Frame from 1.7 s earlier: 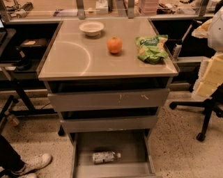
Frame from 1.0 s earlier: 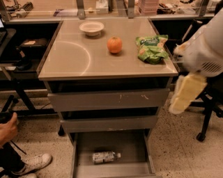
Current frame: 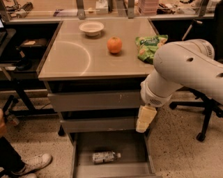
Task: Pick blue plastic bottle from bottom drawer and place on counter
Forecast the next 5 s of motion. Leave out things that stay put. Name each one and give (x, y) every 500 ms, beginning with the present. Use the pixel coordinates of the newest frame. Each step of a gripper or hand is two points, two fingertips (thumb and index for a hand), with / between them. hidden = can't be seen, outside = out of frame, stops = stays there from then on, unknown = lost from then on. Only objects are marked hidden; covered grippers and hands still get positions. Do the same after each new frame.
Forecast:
robot gripper with yellow fingers: (140, 131)/(143, 85) (129, 140)/(132, 99) (123, 146)/(128, 108) (121, 149)/(125, 114) (118, 156)/(122, 124) (115, 164)/(119, 136) (114, 166)/(117, 140) (112, 165)/(115, 140) (108, 164)/(111, 140) (106, 164)/(109, 140) (107, 165)/(109, 141)
human hand: (1, 110)/(1, 118) (11, 108)/(10, 116) outside outside outside outside outside outside outside outside outside

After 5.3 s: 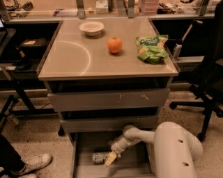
robot gripper with yellow fingers: (107, 165)/(109, 143) (107, 168)/(109, 145) (107, 170)/(108, 147) (105, 166)/(106, 151) (104, 165)/(105, 153) (104, 165)/(105, 153) (105, 164)/(106, 153) (105, 162)/(107, 150) (105, 162)/(107, 149) (105, 162)/(107, 149) (104, 164)/(106, 151)

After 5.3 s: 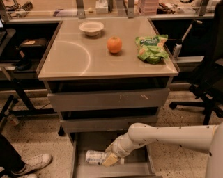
clear plastic bottle with blue-white label: (103, 159) (101, 156) (98, 151) (97, 142) (95, 133) (94, 133) (89, 122) (85, 110) (82, 97) (79, 83) (75, 63)
robot gripper with yellow fingers: (103, 165)/(105, 152) (101, 163)/(103, 148) (98, 159)/(100, 143) (96, 151)/(99, 134) (94, 143)/(97, 124) (94, 142)/(97, 124) (89, 132)/(92, 113) (85, 119)/(88, 100) (81, 106)/(85, 87) (78, 92)/(83, 74) (75, 72)/(80, 57)

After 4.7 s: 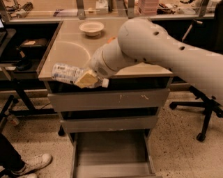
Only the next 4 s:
clear plastic bottle with blue-white label: (78, 76) (75, 60) (72, 49) (72, 47) (69, 48) (68, 52) (67, 57) stops
robot gripper with yellow fingers: (77, 86)/(82, 70) (74, 68)/(79, 54) (71, 57)/(77, 42) (70, 53)/(76, 39) (68, 54)/(74, 41) (66, 58)/(71, 45) (64, 62)/(70, 49) stops

